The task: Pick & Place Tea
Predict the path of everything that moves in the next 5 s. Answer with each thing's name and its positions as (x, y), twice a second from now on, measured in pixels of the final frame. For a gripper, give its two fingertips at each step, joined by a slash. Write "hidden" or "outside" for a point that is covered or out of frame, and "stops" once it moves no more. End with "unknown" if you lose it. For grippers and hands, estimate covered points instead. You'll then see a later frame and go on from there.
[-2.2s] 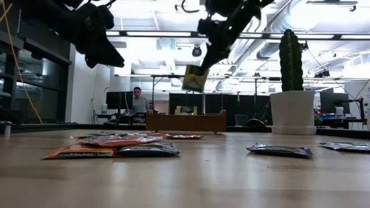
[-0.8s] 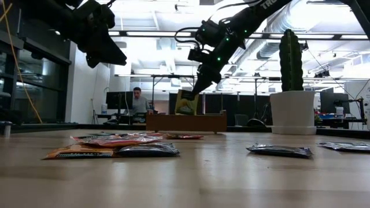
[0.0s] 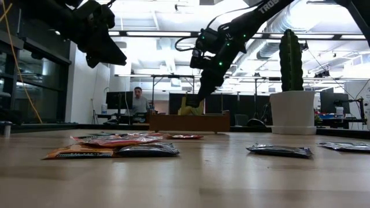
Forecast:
grey and black tea packet: (104, 135) (104, 135) (104, 135) (104, 135) (104, 135) (104, 135) (104, 135) (104, 135) (101, 134) (97, 134) (92, 134)
robot's left gripper: (127, 64)/(127, 59) (126, 64)/(127, 60) (117, 76)/(118, 73) (85, 103)/(88, 101) (75, 129)/(77, 127) (70, 133)/(71, 132) (72, 133)/(73, 131) (72, 132)/(73, 131) (77, 130)/(78, 129) (77, 130)/(81, 128) (70, 146)/(81, 137)
robot's right gripper: (196, 102)/(196, 102) (195, 102)/(195, 101) (194, 86)/(195, 86) (171, 64)/(171, 65) (144, 87)/(144, 87) (115, 109)/(115, 109) (116, 124)/(116, 124) (113, 124)/(113, 124) (117, 140)/(117, 140) (118, 143)/(118, 143) (114, 144)/(114, 144)

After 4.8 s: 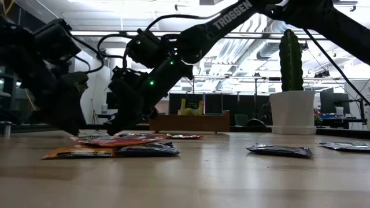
grey and black tea packet: (94, 134) (90, 135) (89, 135) (89, 135) (90, 135) (100, 128) (120, 109) (123, 121) (117, 134) stops
robot's left gripper: (77, 138)/(84, 132) (72, 145)/(82, 136) (72, 145)/(81, 136) (78, 141)/(78, 141) (78, 141)/(78, 141) (100, 121)/(100, 121) (120, 95)/(120, 95) (133, 77)/(133, 77) (136, 85)/(136, 85) (111, 110)/(111, 110) (104, 117)/(104, 117)
robot's right gripper: (116, 144)/(116, 144) (112, 144)/(112, 144) (108, 141)/(108, 141) (108, 141)/(108, 141) (113, 117)/(114, 117) (133, 71)/(135, 73) (183, 48)/(185, 49) (211, 43)/(212, 44) (195, 44)/(197, 45) (152, 76)/(152, 76) (112, 110)/(112, 110)

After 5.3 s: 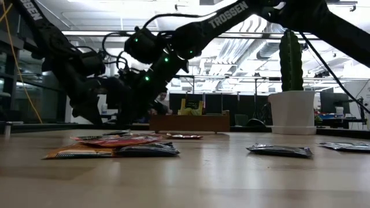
grey and black tea packet: (117, 133) (117, 133) (115, 133) (112, 133) (110, 132) (108, 131) (108, 129) (108, 128) (118, 116) (143, 92) (164, 86)
robot's left gripper: (102, 126)/(102, 126) (108, 124)/(108, 124) (104, 138)/(107, 131) (103, 141)/(106, 133) (101, 142)/(103, 134) (101, 141)/(102, 133) (100, 138)/(100, 138) (100, 139)/(100, 139) (116, 123)/(116, 123) (144, 85)/(144, 85) (163, 85)/(163, 85)
robot's right gripper: (118, 123)/(118, 123) (125, 133)/(125, 133) (124, 133)/(124, 133) (118, 132)/(118, 132) (116, 130)/(116, 130) (120, 128)/(120, 128) (120, 128)/(120, 128) (128, 97)/(128, 97) (185, 45)/(185, 45) (233, 37)/(233, 37) (238, 50)/(238, 50)

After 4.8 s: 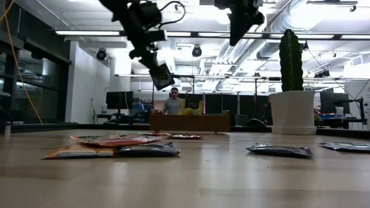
grey and black tea packet: (162, 77) (166, 96) (164, 104) (164, 105) (164, 110) (164, 114) stops
robot's left gripper: (159, 75)/(159, 75) (163, 94)/(163, 94) (162, 101)/(162, 101) (162, 101)/(162, 101) (162, 101)/(161, 102) (162, 90)/(160, 92) (169, 68)/(167, 69) (153, 48)/(152, 47) (112, 60)/(110, 57) (88, 95)/(85, 92) (76, 117)/(70, 116)
robot's right gripper: (234, 46)/(234, 46) (248, 52)/(248, 52) (251, 55)/(251, 55) (251, 55)/(251, 55) (251, 55)/(251, 55) (251, 55)/(251, 55) (251, 54)/(251, 54) (270, 50)/(270, 50) (253, 21)/(253, 21) (157, 55)/(157, 55) (101, 100)/(101, 100)

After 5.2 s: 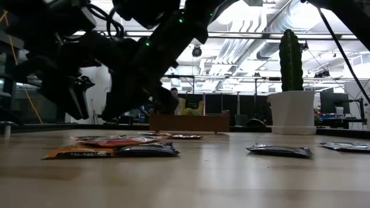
red tea packet: (120, 140) (120, 140) (116, 141) (113, 142) stops
robot's left gripper: (87, 118)/(82, 118) (96, 124)/(88, 126) (96, 136)/(87, 138) (85, 139)/(74, 139) (75, 139)/(62, 136) (75, 138)/(63, 136) (81, 139)/(70, 137) (85, 136)/(74, 134) (87, 135)/(76, 133) (82, 140)/(72, 139) (94, 137)/(88, 136)
robot's right gripper: (105, 116)/(105, 116) (117, 128)/(117, 128) (117, 132)/(117, 132) (122, 139)/(122, 139) (124, 137)/(124, 137) (120, 114)/(120, 114) (111, 107)/(111, 107) (112, 122)/(112, 122) (109, 123)/(109, 123) (108, 139)/(108, 139) (113, 147)/(113, 147)

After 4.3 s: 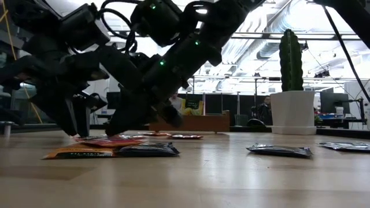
silver and black tea packet: (93, 138) (90, 138) (87, 138) (86, 138) (86, 138) (86, 138) (86, 137) (86, 136) (86, 135) (98, 133) (117, 129)
robot's left gripper: (84, 137)/(74, 135) (91, 138)/(84, 138) (87, 138)/(83, 135) (87, 137)/(86, 128) (88, 140)/(91, 131) (84, 148)/(88, 140) (86, 151)/(92, 143) (96, 146)/(101, 138) (105, 140)/(106, 140) (106, 141)/(106, 141) (117, 127)/(117, 127)
robot's right gripper: (108, 130)/(108, 130) (111, 146)/(111, 146) (113, 148)/(113, 148) (114, 148)/(114, 148) (114, 149)/(114, 149) (114, 148)/(114, 148) (113, 147)/(113, 147) (107, 141)/(107, 141) (103, 139)/(103, 139) (110, 123)/(110, 123) (150, 57)/(150, 57)

